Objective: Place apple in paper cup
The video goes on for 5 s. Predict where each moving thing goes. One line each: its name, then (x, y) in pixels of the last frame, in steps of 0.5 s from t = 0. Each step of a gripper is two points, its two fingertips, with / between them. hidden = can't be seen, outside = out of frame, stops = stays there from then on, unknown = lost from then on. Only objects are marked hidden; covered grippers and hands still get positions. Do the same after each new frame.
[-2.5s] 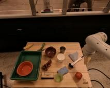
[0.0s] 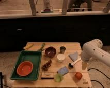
red apple: (79, 76) (79, 76) (79, 76) (79, 76) (79, 76) (79, 76) (78, 74) (77, 73) (76, 71) (75, 69) (73, 67)
robot's right gripper: (83, 69)/(80, 57) (81, 71)/(78, 59) (80, 73)/(76, 61) (80, 74)/(76, 62) (81, 77)/(76, 64) (81, 81)/(77, 68) (79, 78)/(77, 72) (78, 74)/(78, 73) (79, 71)/(79, 70) (79, 70)/(79, 69) (80, 68)/(79, 67)

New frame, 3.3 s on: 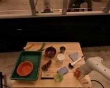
red apple: (78, 74) (76, 72) (75, 70) (74, 68) (73, 66) (71, 64) (70, 63) (69, 61) (67, 59) (67, 58) (66, 57)
robot's right gripper: (78, 75)/(78, 74) (79, 72)/(79, 71) (79, 70)/(79, 69) (80, 69)/(79, 68) (77, 66)/(76, 65) (73, 64)/(72, 63) (69, 62)/(69, 61) (67, 60)/(66, 59) (66, 58)/(65, 57) (65, 58)/(65, 57) (64, 57)/(64, 56)

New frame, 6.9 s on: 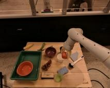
red apple: (65, 55) (64, 55) (63, 54) (62, 54) (62, 54) (62, 55) (61, 56) (61, 57) stops
robot's right gripper: (63, 56)/(63, 55) (62, 55)/(62, 55) (61, 55)/(60, 55) (60, 55)/(59, 54) (61, 56)/(58, 54) (65, 56)/(55, 51) (66, 56)/(55, 50) stops

